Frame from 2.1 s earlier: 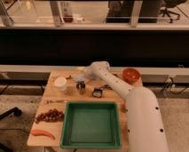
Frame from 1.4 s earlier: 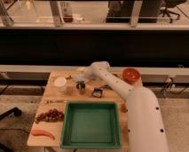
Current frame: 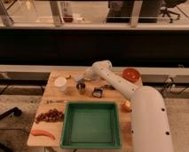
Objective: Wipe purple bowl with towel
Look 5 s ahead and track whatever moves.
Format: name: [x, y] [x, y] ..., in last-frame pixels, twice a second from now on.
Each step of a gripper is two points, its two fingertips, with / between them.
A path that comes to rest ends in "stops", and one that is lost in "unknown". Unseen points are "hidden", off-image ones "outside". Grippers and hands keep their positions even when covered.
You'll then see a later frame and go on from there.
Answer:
blue-gray towel: [80, 78] [84, 80] [94, 83] [103, 86] [108, 90] [108, 93] [109, 96] [111, 96] [114, 96] [116, 95] [118, 95]
robot's right gripper: [84, 77]/[83, 76] [88, 74]/[87, 73] [96, 78]/[95, 76] [106, 79]/[105, 77] [111, 83]/[111, 81] [111, 89]/[111, 87] [113, 89]/[113, 87] [114, 90]/[114, 87] [115, 87]/[114, 85] [118, 89]/[117, 87] [119, 86]/[118, 84]

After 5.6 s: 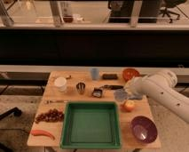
blue-gray towel: [121, 95] [124, 99] [127, 102] [131, 107] [135, 111] [138, 115] [141, 118] [141, 118] [142, 118] stops
robot's right gripper: [127, 88]/[126, 86] [129, 93]/[129, 90] [133, 95]/[133, 92] [138, 99]/[138, 97] [141, 104]/[142, 101] [146, 109]/[147, 106] [146, 113]/[148, 111] [146, 114]/[147, 112] [147, 116]/[148, 114] [149, 120]/[150, 118] [149, 122]/[151, 118]

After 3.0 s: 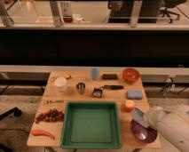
blue-gray towel: [141, 118] [141, 118] [142, 118] [142, 119] [143, 119] [143, 119] [144, 119] [144, 120] [144, 122] [145, 126] [146, 126]
robot's right gripper: [146, 113]/[148, 111] [146, 114]/[147, 112] [147, 116]/[148, 114] [149, 120]/[150, 118] [149, 122]/[151, 118] [148, 122]/[152, 115] [148, 116]/[151, 111] [150, 112]/[151, 111] [150, 114]/[151, 113] [148, 120]/[148, 119] [150, 128]/[150, 126]

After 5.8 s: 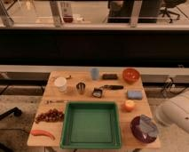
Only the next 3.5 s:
blue-gray towel: [148, 126] [146, 129] [144, 132] [145, 129] [145, 126] [145, 128] [145, 131] [145, 133]
robot's right gripper: [154, 118]/[154, 116] [146, 116]/[147, 114] [148, 125]/[148, 124] [159, 126]/[160, 125] [152, 118]/[153, 117] [144, 116]/[145, 115] [147, 125]/[148, 123] [154, 124]/[155, 123]

